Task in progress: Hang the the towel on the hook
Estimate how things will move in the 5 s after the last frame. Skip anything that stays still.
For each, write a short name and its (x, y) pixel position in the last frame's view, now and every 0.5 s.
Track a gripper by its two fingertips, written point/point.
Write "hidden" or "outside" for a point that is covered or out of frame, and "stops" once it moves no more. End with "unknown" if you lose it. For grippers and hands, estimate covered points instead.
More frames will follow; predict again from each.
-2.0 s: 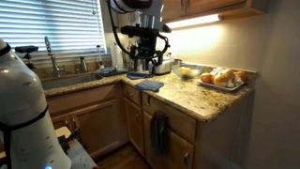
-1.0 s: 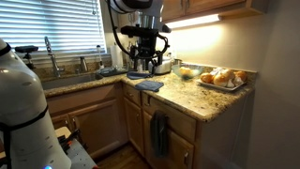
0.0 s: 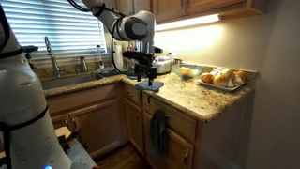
gripper: (150, 86)/(140, 82) (148, 86)/(139, 82) (145, 90)/(141, 83) (148, 90)/(145, 84) (147, 92)/(147, 85) (146, 93)/(148, 86) (148, 93)/(152, 86) (149, 94)/(153, 88) (151, 96)/(155, 90) (153, 94)/(155, 90) (155, 92)/(155, 91)

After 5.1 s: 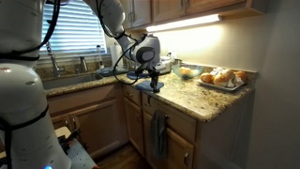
gripper: (155, 92)/(155, 91) (156, 90)/(156, 89) (155, 81)/(155, 80) (160, 84)/(159, 84) (156, 86)/(156, 83) (153, 89)/(154, 84) (153, 92)/(156, 87) (153, 94)/(156, 89) (154, 95)/(156, 91) (155, 95)/(156, 91) (157, 94)/(158, 90)

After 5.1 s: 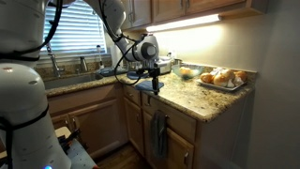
gripper: (157, 94)/(158, 90) (156, 95)/(157, 91) (156, 95)/(156, 91) (157, 95)/(157, 91) (158, 95)/(157, 92) (156, 94)/(156, 92) (156, 93)/(156, 93) (157, 93)/(157, 92) (156, 86)/(156, 86) (155, 71)/(154, 71) (151, 75)/(150, 75)

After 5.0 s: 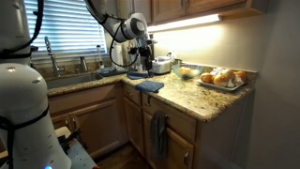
blue square cloth pot holder: (150, 86) (150, 86) (150, 86) (150, 86) (150, 86) (151, 86) (151, 84) (150, 82) (149, 82) (139, 85) (129, 92)
gripper: (151, 75)/(150, 75) (146, 84)/(147, 81) (148, 92)/(150, 85) (148, 93)/(151, 88) (150, 90)/(151, 88) (153, 88)/(153, 87) (152, 80)/(151, 80) (151, 78)/(150, 77) (150, 77)/(149, 77) (140, 75)/(139, 75) (133, 77)/(132, 77)

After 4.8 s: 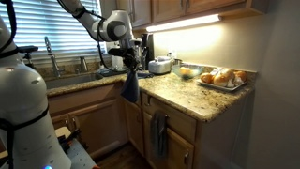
blue square cloth pot holder: (131, 88) (127, 97) (127, 97) (127, 104) (126, 111) (129, 116) (133, 117) (133, 119) (136, 121) (138, 123) (140, 124)
gripper: (135, 74)/(133, 73) (132, 82)/(130, 82) (132, 83)/(130, 82) (132, 87)/(130, 87) (130, 95)/(129, 95) (133, 101)/(131, 101) (137, 101)/(136, 101) (137, 102)/(136, 102) (140, 107)/(139, 107) (141, 106)/(140, 106) (143, 110)/(141, 110)

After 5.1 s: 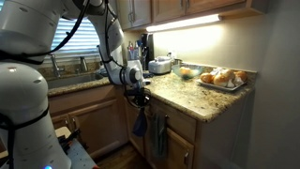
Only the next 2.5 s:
gripper: (144, 110)/(142, 110) (144, 111)/(143, 111) (144, 114)/(143, 114) (146, 113)/(142, 113) (140, 106)/(130, 104) (132, 95)/(121, 93)

